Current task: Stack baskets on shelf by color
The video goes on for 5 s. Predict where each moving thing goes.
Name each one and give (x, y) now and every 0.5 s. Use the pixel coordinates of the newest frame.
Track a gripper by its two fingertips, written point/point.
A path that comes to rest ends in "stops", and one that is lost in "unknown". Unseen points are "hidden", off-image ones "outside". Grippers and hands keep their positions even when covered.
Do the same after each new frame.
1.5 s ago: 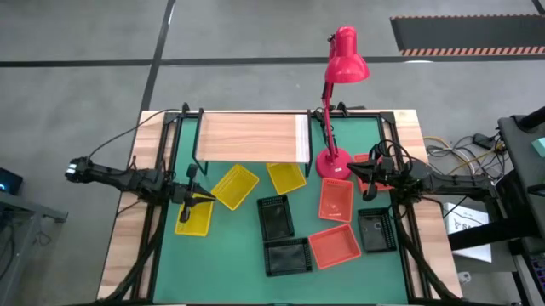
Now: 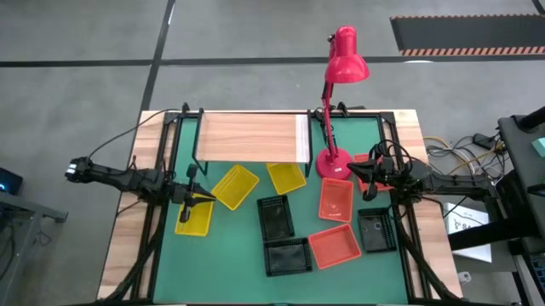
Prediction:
robot's left gripper: (217, 200)/(217, 201) (217, 200)/(217, 201) (217, 199)/(217, 200) (217, 196)/(217, 197) (204, 190)/(204, 191) (195, 185)/(194, 186) (195, 177)/(195, 179) (197, 173)/(197, 175) (190, 163)/(190, 165) stops
robot's right gripper: (344, 167)/(344, 167) (344, 167)/(344, 167) (344, 167)/(344, 167) (344, 166)/(344, 166) (345, 164)/(345, 164) (349, 159)/(349, 159) (342, 160)/(342, 160) (325, 182)/(325, 182) (302, 202)/(302, 202) (294, 214)/(294, 214) (300, 221)/(299, 219)

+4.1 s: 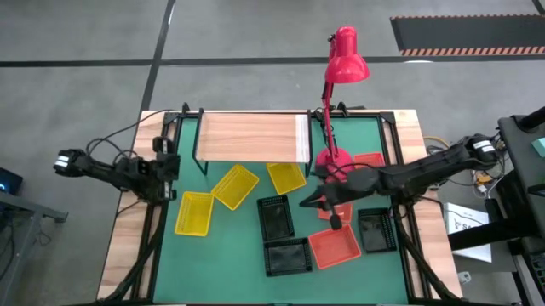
black basket: (276, 218) (276, 218) (276, 218) (276, 216) (277, 214) (278, 212) (265, 194) (254, 176) (250, 161) (247, 146) (245, 137)
robot's right gripper: (298, 205)/(298, 205) (295, 216)/(295, 216) (300, 223)/(298, 219) (296, 221)/(288, 216) (294, 225)/(287, 222) (289, 226)/(288, 226) (280, 220)/(280, 220) (263, 180)/(263, 180) (257, 150)/(257, 150) (258, 150)/(255, 148) (269, 137)/(267, 135)

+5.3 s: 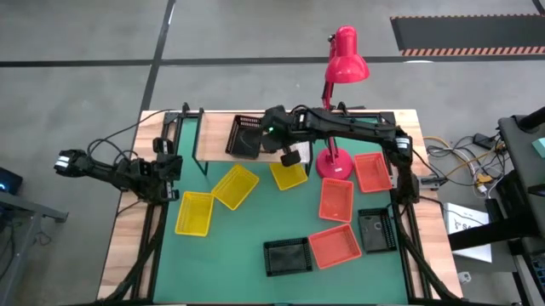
black basket: (245, 137) (226, 134) (222, 134) (218, 133) stops
robot's left gripper: (190, 161)/(190, 162) (189, 161)/(190, 162) (190, 161)/(190, 162) (190, 161)/(190, 162) (190, 161)/(190, 162) (193, 165)/(193, 166) (204, 177)/(204, 179) (232, 192)/(232, 193) (254, 223)/(253, 224) (256, 218)/(256, 219) (234, 207)/(232, 214)
robot's right gripper: (273, 139)/(273, 139) (246, 132)/(246, 132) (239, 132)/(239, 132) (235, 126)/(235, 126) (251, 133)/(251, 133) (276, 196)/(276, 196) (296, 207)/(296, 207) (309, 182)/(309, 182) (328, 178)/(328, 178) stops

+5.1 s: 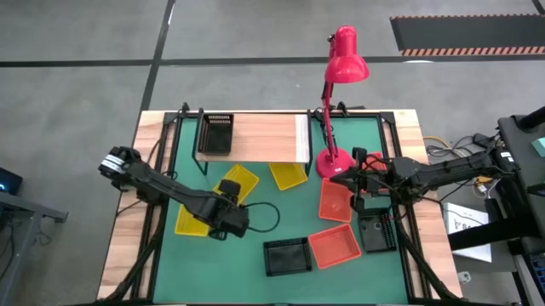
yellow basket: (234, 187) (234, 187) (230, 188) (247, 191) (272, 181) (270, 152) (257, 138) (254, 136) stops
yellow basket: (195, 213) (195, 213) (190, 220) (186, 227) stops
robot's left gripper: (234, 204)/(231, 212) (229, 202)/(226, 210) (231, 206)/(230, 209) (250, 213)/(250, 213) (284, 213)/(284, 213) (280, 166)/(280, 166) (263, 153)/(263, 153) (261, 149)/(261, 149) (262, 150)/(262, 151) (264, 148)/(265, 153) (239, 156)/(239, 161)

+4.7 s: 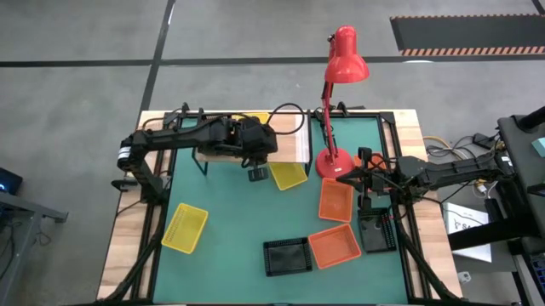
robot's left gripper: (265, 150)/(266, 155) (231, 150)/(231, 155) (224, 148)/(224, 152) (225, 148)/(225, 151) (225, 152)/(225, 153) (224, 153)/(224, 153) (224, 153)/(224, 153) (222, 150)/(222, 154) (231, 153)/(232, 158) (271, 200)/(270, 206) (278, 214)/(277, 219)
robot's right gripper: (336, 179)/(336, 179) (335, 180)/(335, 180) (335, 180)/(335, 180) (335, 180)/(335, 180) (335, 180)/(335, 180) (335, 180)/(335, 180) (335, 180)/(335, 180) (335, 180)/(335, 180) (335, 181)/(335, 181) (326, 205)/(326, 205) (323, 218)/(323, 218)

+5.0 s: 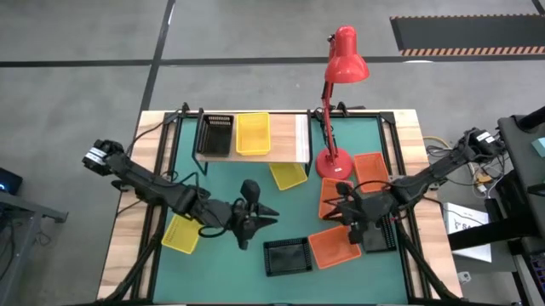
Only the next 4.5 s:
red basket: (336, 200) (336, 200) (336, 200) (336, 199) (333, 200) (318, 205) (295, 177) (294, 147) (292, 140) (288, 139)
robot's left gripper: (278, 214)/(277, 219) (254, 198)/(254, 204) (247, 194)/(247, 199) (247, 194)/(247, 199) (247, 194)/(247, 199) (246, 185)/(247, 190) stops
robot's right gripper: (323, 218)/(323, 218) (331, 217)/(331, 217) (327, 221)/(329, 212) (330, 220)/(331, 213) (328, 219)/(328, 219) (319, 227)/(319, 227) (295, 198)/(295, 198) (294, 163)/(294, 163) (290, 154)/(290, 154) (284, 156)/(284, 155)

